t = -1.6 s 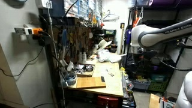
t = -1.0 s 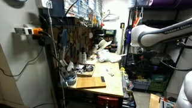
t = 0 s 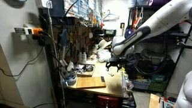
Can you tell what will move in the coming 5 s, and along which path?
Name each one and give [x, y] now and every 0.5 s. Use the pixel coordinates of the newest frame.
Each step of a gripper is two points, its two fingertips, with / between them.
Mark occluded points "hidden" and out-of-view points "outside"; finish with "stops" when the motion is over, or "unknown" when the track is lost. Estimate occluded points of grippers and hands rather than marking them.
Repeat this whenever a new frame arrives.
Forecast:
wooden board: [91, 82] [91, 82] [91, 82] [91, 82] [91, 82] [91, 82] [91, 82] [91, 83] [90, 84] [88, 86] [88, 86]
gripper: [117, 72]/[109, 71] [110, 74]/[101, 74] [109, 74]/[101, 74] [106, 74]/[98, 74] [104, 75]/[96, 76] [103, 75]/[95, 75] [101, 76]/[93, 77] [101, 76]/[93, 77] [99, 78]/[91, 79] [98, 79]/[90, 81] [99, 76]/[91, 77]

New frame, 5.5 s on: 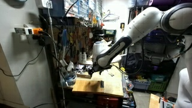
gripper: [100, 74]/[91, 77] [96, 70]/[89, 75] [96, 70]/[89, 75] [95, 76]/[89, 84] [92, 82]/[88, 93] [88, 84]/[86, 96] [88, 84]/[87, 95] [89, 84]/[89, 95] [88, 82]/[89, 92] [86, 82]/[87, 91] [85, 81]/[86, 90]

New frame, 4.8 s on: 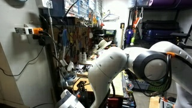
wooden board: [88, 86] [88, 84] [88, 82] [90, 80] [98, 77] [107, 75] [112, 74] [109, 73] [103, 73] [100, 75] [97, 74]
gripper: [85, 81]/[86, 90] [85, 82]/[85, 88] [84, 83]/[85, 86] [86, 80]/[86, 82] [96, 76]/[96, 78] [104, 74]/[103, 76] [108, 71]/[107, 74] [106, 70]/[106, 73] [99, 70]/[99, 72] [97, 71]/[97, 73] [95, 70]/[94, 72]

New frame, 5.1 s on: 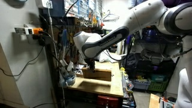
gripper: [95, 70]/[94, 72] [95, 69]/[95, 71] [96, 68]/[95, 69] [95, 68]/[95, 69] [95, 68]/[95, 69] [94, 68]/[94, 69] [93, 69]/[92, 70] [91, 68]/[90, 71] [91, 66]/[88, 71] [90, 64]/[88, 69] [91, 63]/[88, 68]

